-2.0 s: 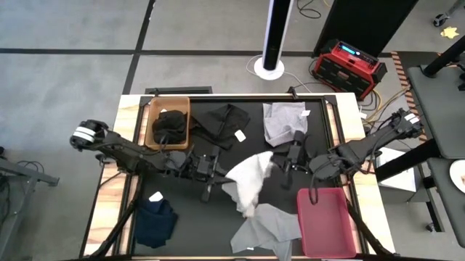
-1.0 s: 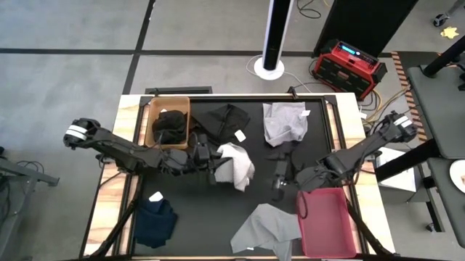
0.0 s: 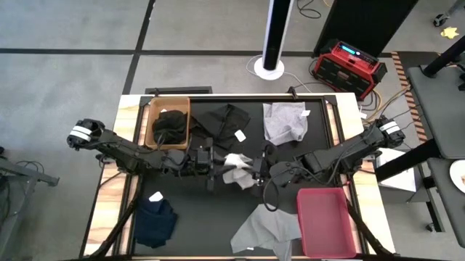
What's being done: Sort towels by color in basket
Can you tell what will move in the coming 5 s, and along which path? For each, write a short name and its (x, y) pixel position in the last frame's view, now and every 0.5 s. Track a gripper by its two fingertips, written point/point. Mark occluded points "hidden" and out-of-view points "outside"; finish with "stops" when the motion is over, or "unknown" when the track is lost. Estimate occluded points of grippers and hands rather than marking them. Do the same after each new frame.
white towel: (240, 170) (245, 169) (261, 175) (291, 208) (313, 215) (318, 217) (320, 219) (317, 215) (317, 215) (320, 217) (323, 224)
left gripper: (237, 168)/(232, 161) (235, 173)/(233, 154) (226, 173)/(225, 154) stops
right gripper: (242, 168)/(245, 162) (248, 165)/(249, 163) (265, 171)/(266, 169) (292, 200)/(292, 198) (314, 208)/(314, 206) (314, 211)/(314, 209) (312, 215)/(311, 212) (315, 209)/(314, 206) (309, 214)/(307, 211) (306, 218)/(304, 213) (315, 229)/(308, 221)

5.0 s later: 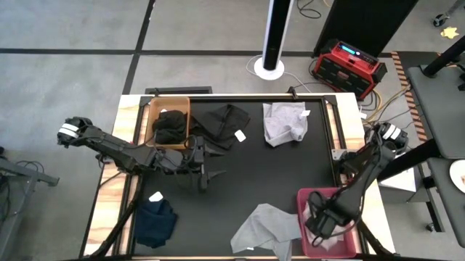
pale lavender-gray towel: (284, 122) (284, 122) (284, 122) (284, 122) (284, 122) (284, 122) (284, 122) (284, 122) (284, 122) (282, 125) (269, 134)
left gripper: (227, 171)/(225, 155) (227, 171)/(225, 155) (227, 171)/(225, 155) (222, 174)/(222, 157) (230, 174)/(232, 155) (252, 160)/(253, 143) (266, 149)/(265, 135) (272, 145)/(269, 133) (272, 142)/(271, 134) (273, 138)/(272, 136) (266, 128)/(266, 126)
right gripper: (315, 229)/(308, 221) (308, 224)/(301, 212) (302, 220)/(294, 202) (284, 191)/(280, 175) (283, 189)/(280, 173) (288, 181)/(289, 163) (289, 178)/(293, 159) (288, 178)/(293, 159) (288, 178)/(293, 159) (288, 176)/(293, 157) (289, 173)/(294, 150)

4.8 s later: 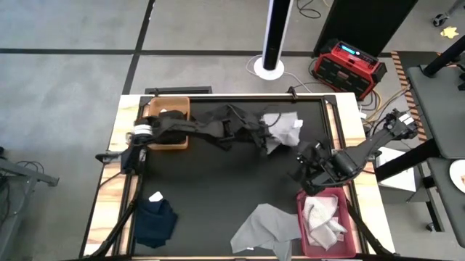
pale lavender-gray towel: (280, 130) (252, 139) (251, 132) (249, 124) (246, 127) (243, 136) (246, 136) (247, 142) (243, 150) (237, 157) (230, 156)
left gripper: (274, 137)/(273, 135) (255, 114)/(254, 112) (251, 112)/(250, 109) (247, 109)/(246, 107) (245, 109)/(244, 106) (245, 113)/(244, 111) (236, 121)/(236, 119) (226, 127)/(226, 125) (227, 132)/(227, 130) (228, 136)/(228, 133) (232, 133)/(232, 130)
right gripper: (287, 173)/(293, 152) (292, 174)/(296, 146) (283, 155)/(289, 133) (273, 136)/(281, 119) (262, 126)/(270, 112) (255, 122)/(259, 112) (270, 118)/(271, 115) (286, 130)/(287, 126) (279, 140)/(277, 133) (269, 149)/(267, 138) (254, 151)/(254, 141)

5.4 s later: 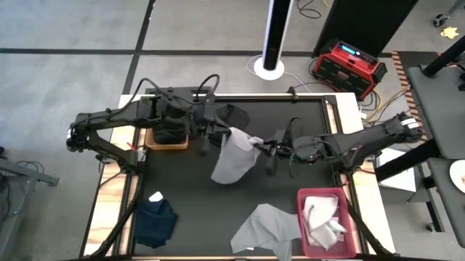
pale lavender-gray towel: (235, 154) (247, 156) (259, 157) (262, 152) (265, 144) (266, 156) (263, 168) (253, 162) (246, 148) (246, 150) (238, 150)
left gripper: (231, 132)/(231, 130) (230, 139)/(231, 130) (228, 146)/(231, 130) (249, 152)/(249, 138) (266, 154)/(265, 141) (266, 163)/(265, 156) (263, 171)/(263, 169) (253, 160)/(252, 158) (246, 144)/(245, 142) (248, 144)/(248, 141) (237, 144)/(236, 141)
right gripper: (254, 146)/(255, 144) (266, 142)/(267, 140) (278, 139)/(279, 137) (278, 134)/(280, 132) (280, 128)/(281, 126) (282, 129)/(283, 127) (281, 132)/(284, 130) (280, 143)/(283, 134) (280, 152)/(283, 137) (262, 162)/(268, 150) (278, 154)/(279, 152)

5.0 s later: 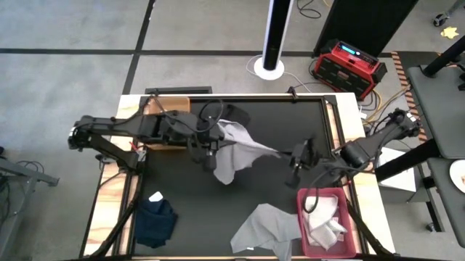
pale lavender-gray towel: (238, 150) (238, 152) (238, 154) (236, 154) (235, 154) (234, 155) (233, 156) (234, 156) (238, 155) (238, 157) (238, 159)
left gripper: (237, 144)/(236, 141) (237, 145)/(237, 143) (238, 146)/(237, 144) (238, 148)/(238, 145) (238, 148)/(237, 146) (237, 149)/(236, 146) (235, 149)/(234, 146) (233, 149)/(231, 138) (229, 148)/(225, 137) (231, 147)/(227, 138) (234, 145)/(231, 139)
right gripper: (278, 154)/(279, 152) (268, 159)/(270, 151) (258, 164)/(260, 150) (248, 158)/(253, 147) (250, 152)/(253, 148) (251, 151)/(253, 148) (251, 151)/(253, 148) (251, 151)/(253, 149) (264, 150)/(265, 147) (260, 153)/(263, 146) (251, 157)/(256, 143)

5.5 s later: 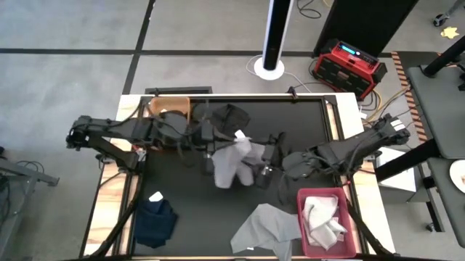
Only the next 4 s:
pale lavender-gray towel: (237, 162) (237, 165) (260, 181) (297, 208) (309, 221) (302, 218) (315, 223) (318, 225) (319, 226)
left gripper: (238, 144)/(235, 140) (242, 151)/(241, 143) (235, 150)/(236, 137) (231, 149)/(234, 133) (232, 148)/(235, 133) (231, 147)/(234, 132) (229, 152)/(232, 136) (229, 165)/(233, 149) (234, 171)/(237, 155)
right gripper: (242, 161)/(250, 141) (248, 159)/(250, 149) (275, 169)/(276, 166) (307, 188)/(307, 185) (320, 203)/(320, 201) (323, 211)/(323, 208) (329, 216)/(330, 213) (321, 224)/(322, 221) (311, 230)/(313, 226)

